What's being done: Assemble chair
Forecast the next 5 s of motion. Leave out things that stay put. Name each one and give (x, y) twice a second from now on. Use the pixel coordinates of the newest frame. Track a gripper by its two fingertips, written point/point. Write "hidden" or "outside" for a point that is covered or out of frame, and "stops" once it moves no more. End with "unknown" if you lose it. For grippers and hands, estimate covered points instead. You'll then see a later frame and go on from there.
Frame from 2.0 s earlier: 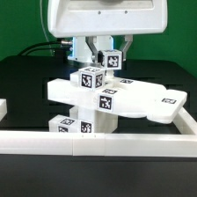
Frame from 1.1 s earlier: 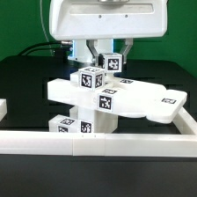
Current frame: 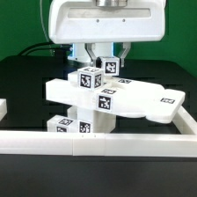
white cube nut with tags: (110, 66) (110, 66) (110, 67) (107, 66) (104, 66) (104, 66) stops
white chair assembly: (108, 102) (106, 102) (106, 102) (104, 102) (102, 101) (102, 102) (102, 102) (102, 102) (101, 102) stops
gripper: (100, 68)/(115, 67) (100, 68)/(115, 68) (100, 68)/(115, 68) (100, 69)/(115, 69) (103, 69)/(114, 69) (95, 69)/(122, 69) (88, 70)/(123, 68) (86, 68)/(118, 66) (91, 68)/(112, 66) (95, 68)/(109, 67) (94, 68)/(110, 68)

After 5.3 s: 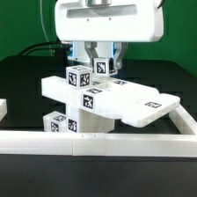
white cube nut with tags: (105, 67) (106, 67) (106, 67) (107, 68) (108, 68) (107, 69) (108, 69) (109, 69) stops
gripper: (99, 67)/(112, 68) (94, 67)/(120, 69) (88, 68)/(124, 68) (91, 70)/(120, 67) (99, 69)/(113, 68) (99, 69)/(115, 69) (105, 70)/(117, 71) (95, 69)/(127, 70) (90, 69)/(127, 69) (94, 67)/(123, 65) (101, 67)/(116, 66)

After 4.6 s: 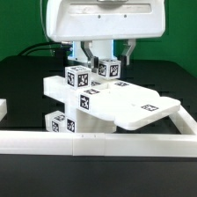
white cube nut with tags: (109, 69) (110, 70) (112, 70) (117, 71) (120, 71) (120, 71) (120, 71) (121, 72) (123, 72) (125, 72) (126, 72)
gripper: (98, 67)/(119, 65) (101, 67)/(117, 66) (101, 66)/(118, 66) (110, 66)/(122, 67) (103, 68)/(138, 69) (101, 71)/(137, 69) (103, 73)/(130, 71) (110, 73)/(126, 72) (111, 73)/(127, 73) (123, 73)/(136, 74) (110, 73)/(147, 73)

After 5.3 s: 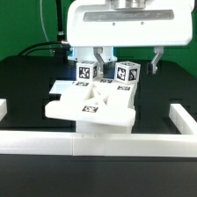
white cube nut with tags: (127, 72) (128, 73) (129, 73) (132, 73) (136, 74) (138, 74) (138, 74) (138, 74) (140, 75) (143, 75) (150, 75)
white chair assembly: (100, 103) (100, 103) (99, 103) (102, 103) (106, 103) (107, 102) (107, 102) (107, 103) (108, 103) (113, 102) (120, 102)
gripper: (109, 73)/(147, 73) (108, 75)/(139, 72) (117, 74)/(131, 73) (120, 74)/(136, 74) (133, 74)/(146, 76) (126, 73)/(155, 75) (116, 75)/(153, 74) (121, 75)/(148, 73) (131, 75)/(147, 75) (135, 75)/(151, 76) (152, 76)/(164, 77)

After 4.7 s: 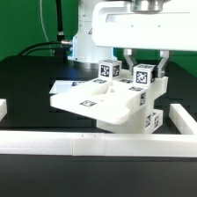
white cube nut with tags: (144, 75) (154, 75) (154, 75) (157, 76) (161, 76) (166, 76) (169, 76) (172, 76) (171, 77) (174, 91) (174, 95)
white chair assembly: (114, 102) (124, 102) (124, 102) (126, 103) (130, 103) (134, 104) (143, 104) (147, 105) (149, 111) (149, 127) (149, 131)
gripper: (139, 75)/(155, 77) (153, 75)/(164, 77) (141, 73)/(176, 76) (138, 75)/(176, 75) (138, 78)/(166, 76) (157, 78)/(174, 78) (162, 78)/(178, 78) (170, 78)/(181, 79) (152, 78)/(190, 79) (152, 78)/(191, 78) (149, 64)/(188, 64)

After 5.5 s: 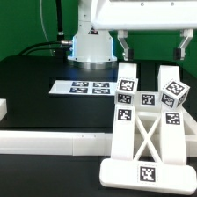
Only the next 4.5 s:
white cube nut with tags: (174, 95) (168, 90) (155, 81) (155, 80) (155, 80) (155, 80) (155, 80) (155, 80) (155, 80) (160, 81)
white chair assembly: (149, 131) (139, 124) (124, 112) (123, 107) (123, 107) (123, 107) (123, 107) (123, 107) (123, 107) (128, 107)
gripper: (134, 60)/(174, 60) (136, 66)/(175, 66) (134, 76)/(171, 76) (140, 79)/(176, 79) (144, 55)/(184, 54) (131, 61)/(170, 60) (135, 66)/(175, 65) (141, 78)/(178, 78) (150, 78)/(167, 78) (152, 78)/(170, 79)

